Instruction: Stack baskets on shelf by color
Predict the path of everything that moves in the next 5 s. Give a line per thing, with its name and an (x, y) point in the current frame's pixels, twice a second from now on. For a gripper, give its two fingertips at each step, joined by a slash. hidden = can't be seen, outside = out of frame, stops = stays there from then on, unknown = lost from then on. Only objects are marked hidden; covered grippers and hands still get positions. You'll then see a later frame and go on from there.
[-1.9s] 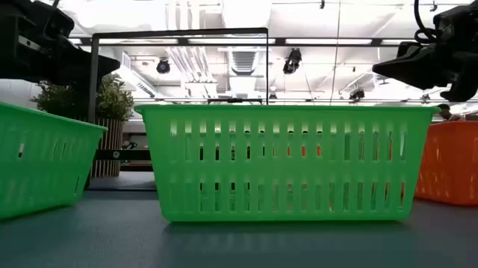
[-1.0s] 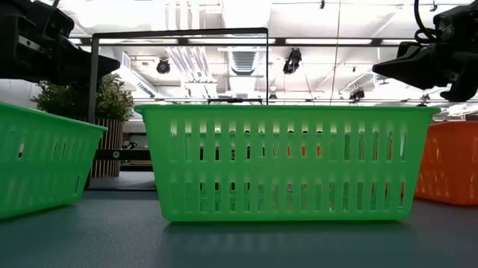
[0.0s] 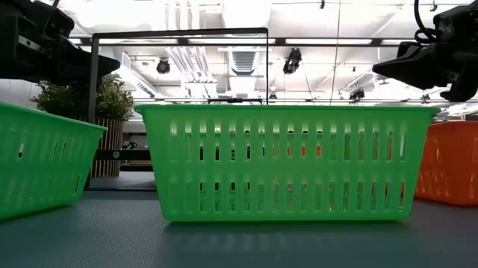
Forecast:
left gripper: (119, 63)/(117, 66) (119, 63)/(117, 66) (119, 58)/(117, 61) (103, 52)/(98, 55) (98, 42)/(92, 43) (107, 31)/(100, 33) outside outside outside outside outside
right gripper: (373, 68)/(374, 71) (373, 68)/(374, 71) (373, 68)/(374, 71) (370, 59)/(371, 63) (368, 55)/(369, 60) (368, 54)/(369, 58) (369, 45)/(370, 50) (370, 42)/(371, 47) (371, 42)/(370, 50) stops

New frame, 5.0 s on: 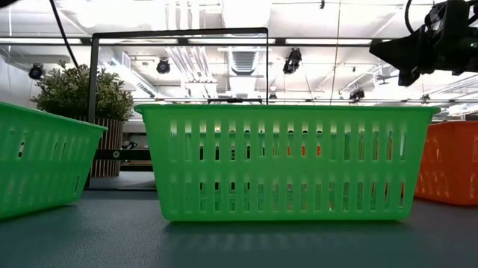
green plastic basket: (39, 159) (39, 159) (34, 158) hidden hidden hidden (208, 127) hidden hidden hidden hidden
left gripper: outside outside outside outside outside outside (219, 105)/(215, 106) (217, 125)/(213, 127) (217, 135)/(210, 137) (220, 132)/(210, 134) (225, 95)/(220, 97)
right gripper: (372, 42)/(370, 51) (372, 42)/(370, 48) (372, 42)/(370, 48) (372, 42)/(370, 48) (372, 42)/(370, 49) (372, 42)/(370, 51) (372, 42)/(370, 52) (370, 50)/(369, 56) (369, 56)/(369, 61) (369, 57)/(369, 63) (371, 44)/(370, 50)

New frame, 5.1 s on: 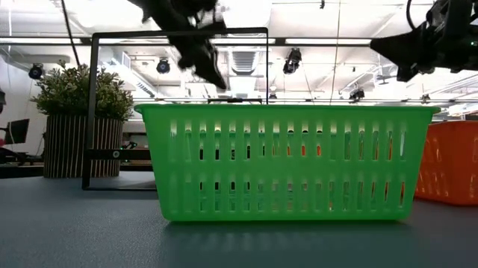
orange plastic basket: (320, 158) (320, 158) (320, 158) (320, 158) (320, 158) (320, 158) (320, 155) (306, 134) (263, 113) (228, 123) (222, 133)
right gripper: (372, 41)/(370, 47) (354, 48)/(354, 54) (337, 56)/(338, 60) (319, 63)/(322, 67) (315, 89)/(320, 92) (323, 138)/(334, 141) (327, 148)/(333, 149) (315, 127)/(319, 128) (274, 110)/(278, 111) (240, 119)/(245, 121) (232, 120)/(239, 122)

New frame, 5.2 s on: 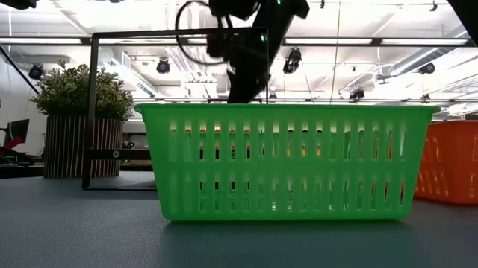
left gripper: outside outside outside outside outside (155, 0)/(149, 2) (150, 8)/(144, 9) (143, 19)/(137, 19) outside outside outside
right gripper: (229, 121)/(236, 122) (241, 122)/(248, 124) (252, 124)/(259, 125) (254, 123)/(260, 124) (257, 107)/(261, 109) (265, 97)/(268, 100) (275, 76)/(278, 80) (283, 51)/(285, 55) (284, 49)/(286, 53) stops

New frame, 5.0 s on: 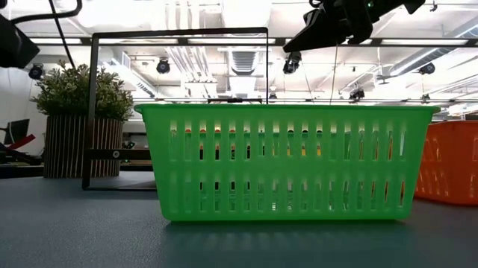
yellow plastic basket: hidden hidden hidden hidden hidden (166, 25) (163, 54) (161, 84) (156, 109) (149, 125) (150, 125)
left gripper: outside outside outside outside outside outside outside (155, 77)/(149, 78) (153, 87)/(145, 87) (136, 76)/(125, 73) (91, 61)/(82, 58)
right gripper: (283, 48)/(285, 51) (284, 49)/(286, 53) (285, 51)/(287, 54) (285, 51)/(287, 54) (283, 54)/(285, 57) (285, 58)/(287, 61) (286, 60)/(288, 63) (286, 62)/(289, 65) stops

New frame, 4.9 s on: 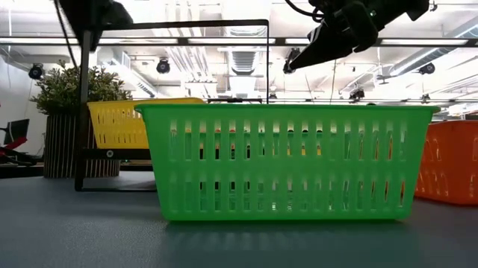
yellow plastic basket: (149, 125) (151, 125) (164, 126) (180, 128) (192, 129) (200, 130) stops
black metal shelf: (173, 106) (174, 107) (176, 109) (180, 110) (186, 111) (191, 111) stops
left gripper: (93, 51)/(83, 48) (86, 102)/(77, 100) (107, 120)/(99, 120) (130, 128)/(123, 128) (140, 126)/(133, 127) (146, 121)/(140, 122) (162, 73)/(157, 75) (181, 21)/(177, 24) (172, 2)/(168, 3) stops
right gripper: (288, 64)/(291, 68) (288, 64)/(291, 68) (288, 64)/(291, 68) (288, 64)/(291, 68) (288, 64)/(291, 68) (288, 64)/(291, 68) (289, 65)/(292, 70) (300, 81)/(303, 85) (295, 85)/(298, 90) (287, 98)/(291, 103) (281, 114)/(285, 118)

